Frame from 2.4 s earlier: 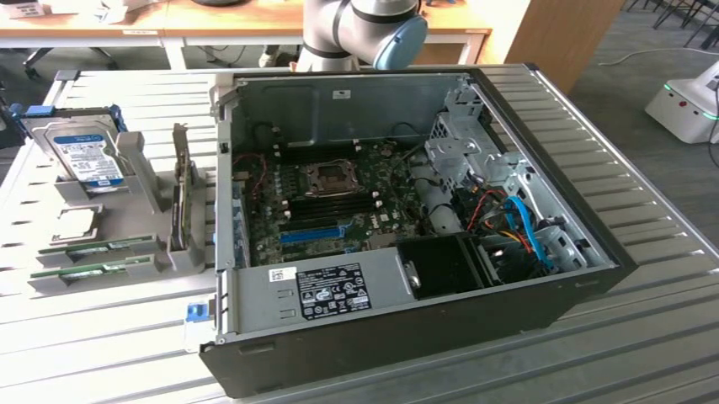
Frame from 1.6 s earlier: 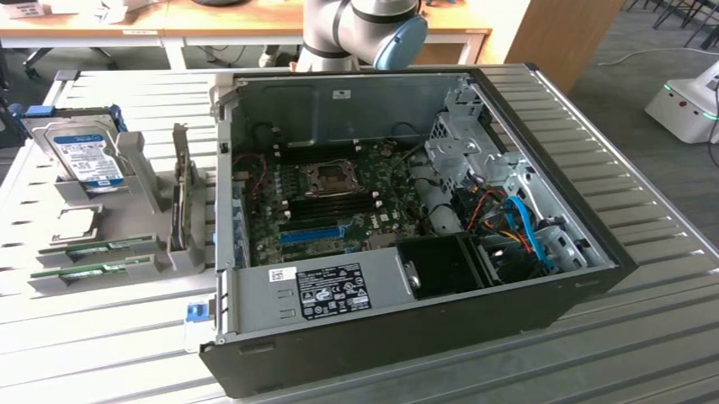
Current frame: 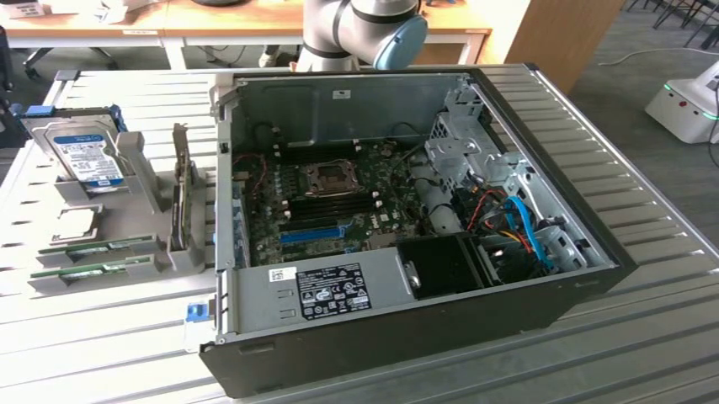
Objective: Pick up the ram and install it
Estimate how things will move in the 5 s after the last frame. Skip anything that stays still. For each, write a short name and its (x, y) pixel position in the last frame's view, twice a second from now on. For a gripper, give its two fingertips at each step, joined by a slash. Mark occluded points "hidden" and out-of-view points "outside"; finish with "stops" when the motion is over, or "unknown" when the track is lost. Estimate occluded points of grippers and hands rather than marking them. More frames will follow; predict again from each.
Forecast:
black robot gripper: (12, 145)/(27, 131) (14, 148)/(29, 134) (16, 151)/(30, 137) (17, 154)/(32, 140) (18, 156)/(33, 142) (18, 157)/(33, 143) (17, 160)/(33, 144) (19, 164)/(36, 148) (23, 169)/(40, 152) (27, 174)/(44, 157) (32, 180)/(48, 163)

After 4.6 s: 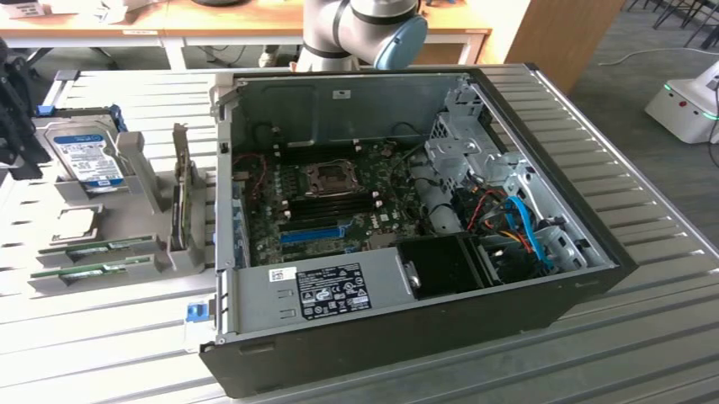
black robot gripper: (28, 175)/(45, 158) (33, 181)/(49, 164) (37, 186)/(53, 169) (42, 192)/(58, 175) (47, 197)/(62, 180) (51, 202)/(66, 185) (55, 208)/(70, 191) (59, 212)/(73, 195) (63, 216)/(76, 199) (66, 219)/(79, 203) (69, 223)/(82, 207)

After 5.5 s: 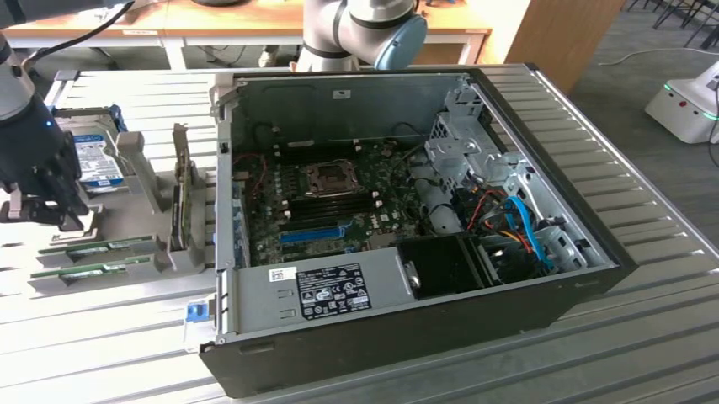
black robot gripper: (72, 227)/(84, 211) (72, 228)/(85, 212) (73, 229)/(85, 213) (73, 231)/(85, 215) (72, 236)/(83, 219) (71, 242)/(82, 224) (70, 248)/(81, 230) (70, 252)/(80, 234) (70, 255)/(80, 237) stops

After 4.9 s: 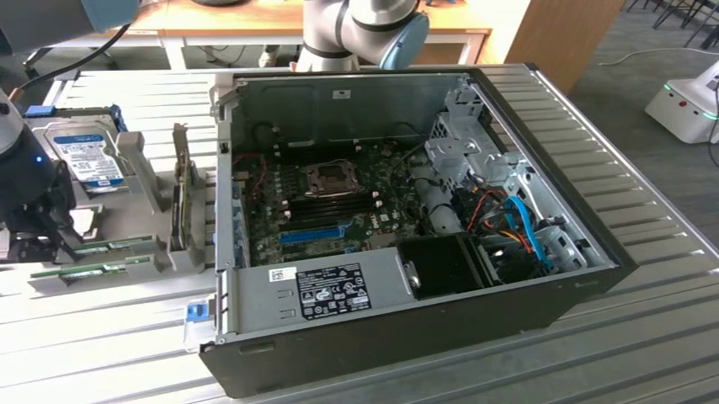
black robot gripper: (71, 259)/(80, 241) (72, 262)/(82, 245) (74, 264)/(83, 247) (75, 267)/(84, 249) (78, 269)/(86, 251) (79, 271)/(88, 253) stops

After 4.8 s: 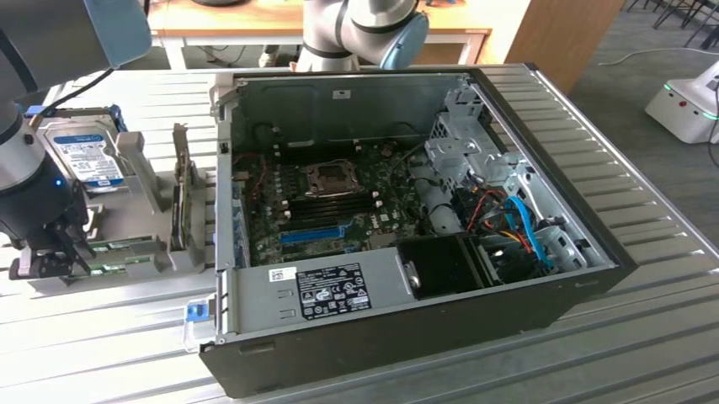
black robot gripper: (83, 273)/(92, 256) (85, 273)/(93, 256) (88, 272)/(96, 255) (93, 272)/(101, 254) (99, 270)/(107, 253) (104, 269)/(112, 252) (106, 269)/(113, 252) (107, 271)/(114, 254) stops

